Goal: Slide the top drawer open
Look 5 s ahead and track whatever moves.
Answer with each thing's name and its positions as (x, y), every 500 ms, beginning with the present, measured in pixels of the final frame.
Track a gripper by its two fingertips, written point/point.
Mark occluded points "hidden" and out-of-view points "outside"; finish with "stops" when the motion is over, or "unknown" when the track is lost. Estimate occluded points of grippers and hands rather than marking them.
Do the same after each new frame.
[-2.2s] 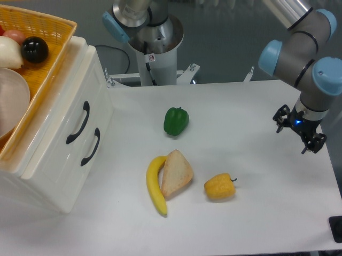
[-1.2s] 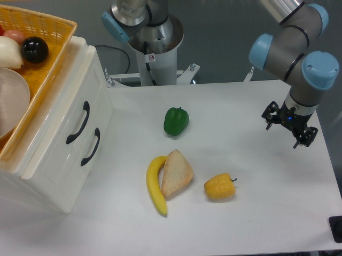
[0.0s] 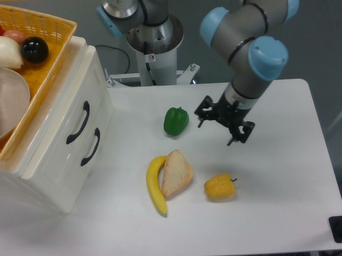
gripper: (226, 142)/(199, 125) (196, 143)/(167, 129) (162, 135)/(134, 121) (140, 133)/(113, 117) (133, 133)/(105, 116) (125, 133)/(98, 116) (121, 133)/(94, 116) (116, 133)/(90, 115) (114, 133)/(87, 115) (111, 135)/(85, 117) (110, 136)/(84, 118)

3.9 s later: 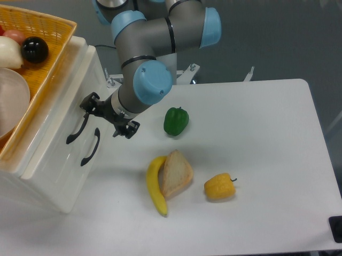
white top drawer with black handle: (33, 113) (33, 113) (33, 113) (33, 113) (33, 113) (34, 113) (35, 114) (35, 114) (37, 115) (41, 116) (45, 117)
gripper: (114, 133)/(87, 115) (111, 135)/(85, 117) (110, 136)/(84, 118) (110, 137)/(84, 120) (109, 140)/(83, 122) (110, 142)/(83, 124) (111, 141)/(84, 123) (108, 140)/(82, 122) (112, 144)/(86, 126) (115, 145)/(89, 127) (117, 147)/(90, 128)

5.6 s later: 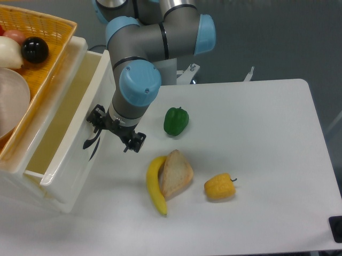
white top drawer with black handle: (49, 118) (50, 119) (52, 120) (54, 120) (53, 120) (53, 120) (53, 120) (54, 120) (55, 121) (59, 122) (63, 123)
gripper: (125, 148)/(98, 131) (125, 148)/(98, 131) (129, 150)/(101, 132) (132, 150)/(104, 133) (131, 148)/(102, 132) (130, 148)/(102, 131) (131, 147)/(102, 130) (130, 149)/(102, 133) (132, 149)/(104, 133) (135, 151)/(107, 135) (141, 152)/(113, 136)

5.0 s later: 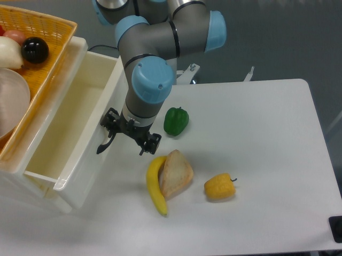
white top drawer with black handle: (63, 123) (69, 125) (76, 127) (83, 129) (88, 129) (92, 130) (97, 131) (98, 130) (95, 130) stops
gripper: (141, 152)/(113, 136) (148, 154)/(119, 138) (154, 156)/(125, 140) (162, 156)/(133, 141) (167, 156)/(138, 142) (170, 157)/(141, 142) (177, 157)/(147, 143) (177, 156)/(148, 142) (171, 156)/(142, 143) (173, 156)/(143, 143) (170, 156)/(141, 142)

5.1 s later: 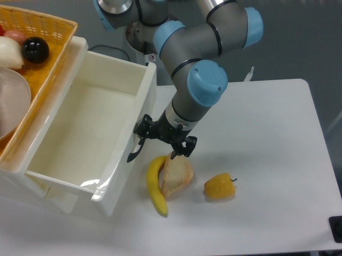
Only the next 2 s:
gripper: (171, 156)/(141, 142) (177, 154)/(147, 141) (195, 158)/(163, 145) (229, 157)/(198, 143) (246, 155)/(222, 135)

